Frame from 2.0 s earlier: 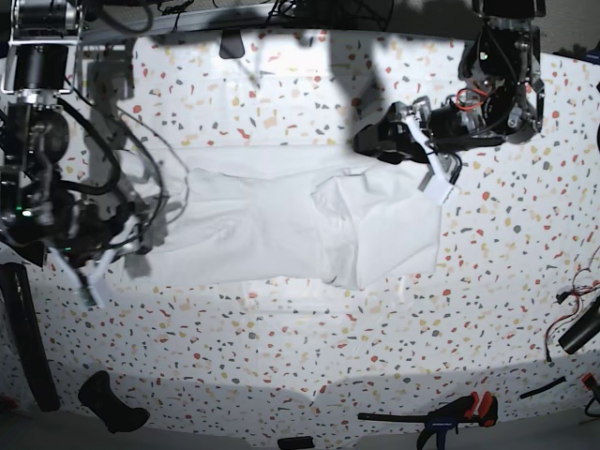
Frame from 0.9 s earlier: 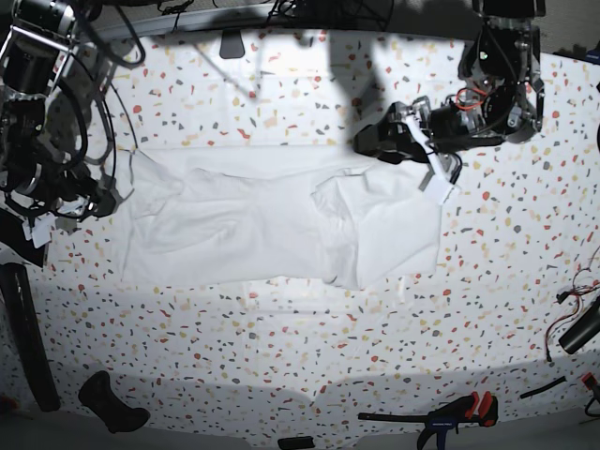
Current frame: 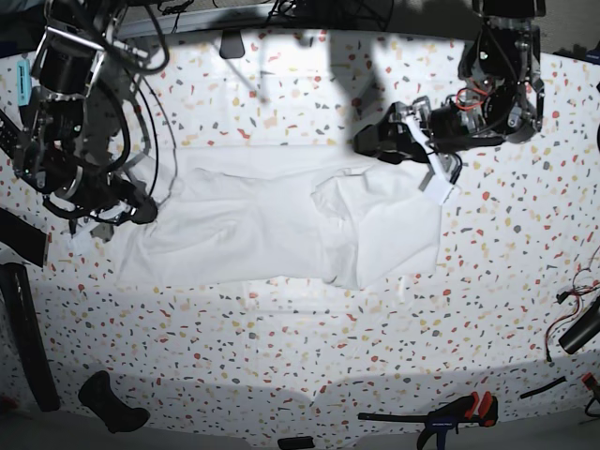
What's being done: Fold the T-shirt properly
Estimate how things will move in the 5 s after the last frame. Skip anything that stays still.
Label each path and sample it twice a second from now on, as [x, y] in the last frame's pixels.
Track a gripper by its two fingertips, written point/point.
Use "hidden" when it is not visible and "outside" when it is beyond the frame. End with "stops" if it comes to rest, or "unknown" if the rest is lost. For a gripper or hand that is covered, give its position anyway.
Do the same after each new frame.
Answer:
white T-shirt: [282, 217] [311, 225] [343, 233] [364, 234] [367, 237] [381, 228] [404, 210] [413, 205] [416, 201] stops
robot's left gripper: [376, 156]/[357, 146] [376, 156]/[357, 146] [376, 156]/[357, 146] [376, 154]/[357, 143] [372, 158]/[353, 139] [438, 184]/[412, 166] [510, 187]/[480, 177] [510, 187]/[480, 176] [572, 197]/[543, 188] [592, 215]/[562, 208] [469, 269]/[434, 247]
robot's right gripper: [155, 227]/[146, 225] [196, 245]/[194, 245] [326, 284]/[324, 286] [410, 273]/[408, 275] [414, 273]/[412, 275] [427, 242]/[425, 244] [464, 204]/[458, 213] [507, 203]/[500, 212] [519, 235]/[512, 244] [484, 355]/[475, 361] [301, 366]/[290, 369]

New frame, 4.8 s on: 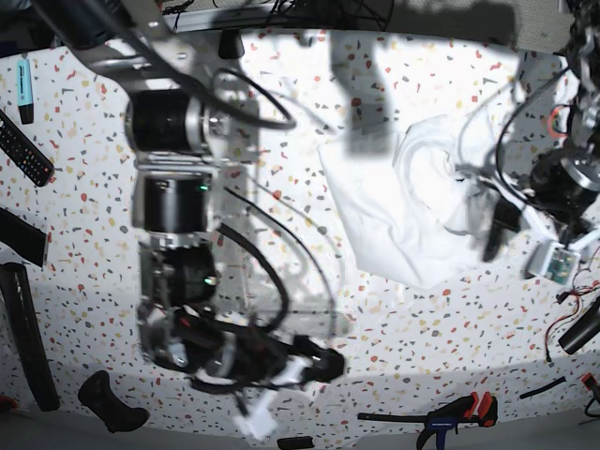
white T-shirt: [417, 199] [417, 199] [417, 199] [419, 201] [426, 197] [431, 194] [439, 186] [439, 189] [442, 196] [444, 211] [446, 225]
robot's left gripper: [525, 270]/[490, 255] [404, 262]/[368, 236] [351, 250]/[320, 227] [405, 242]/[377, 219] [414, 212]/[388, 195] [416, 210]/[391, 193] [458, 248]/[421, 233] [466, 141]/[432, 128] [468, 139]/[439, 126] [484, 174]/[456, 162] [483, 178]/[457, 163]
robot's right gripper: [363, 391]/[351, 394] [240, 336]/[229, 338] [232, 334]/[221, 336] [232, 335]/[221, 337] [237, 331]/[227, 334] [366, 319]/[355, 327] [384, 348]/[372, 355] [413, 325]/[402, 334] [438, 262]/[429, 274] [376, 221]/[367, 232] [438, 282]/[429, 295]

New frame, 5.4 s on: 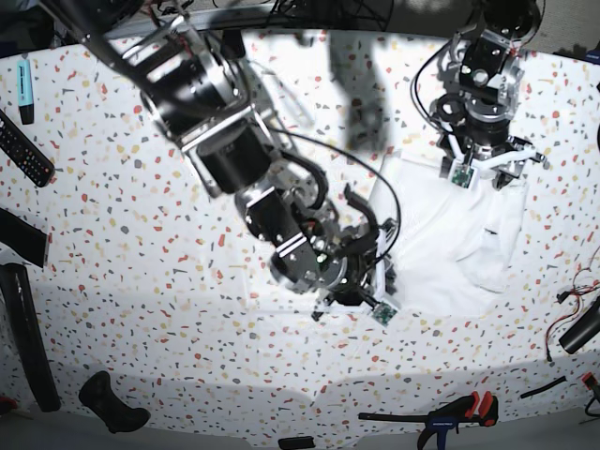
white T-shirt: [447, 237] [432, 217] [416, 197] [411, 197] [407, 197] [407, 197] [408, 197] [388, 187] stops
robot's left gripper: [484, 176]/[457, 161] [519, 204]/[494, 187] [495, 221]/[468, 204] [506, 248]/[476, 236] [427, 274]/[392, 258] [397, 256]/[366, 246] [387, 223]/[359, 213] [363, 229]/[335, 213] [382, 287]/[349, 263] [525, 219]/[492, 212] [523, 85]/[489, 72]
robot's right gripper: [411, 287]/[401, 298] [378, 241]/[369, 252] [377, 159]/[369, 173] [382, 207]/[374, 225] [202, 314]/[187, 323] [147, 285]/[132, 293] [147, 285]/[132, 293] [149, 289]/[134, 296] [154, 283]/[140, 290] [159, 220]/[146, 228] [192, 81]/[179, 93]

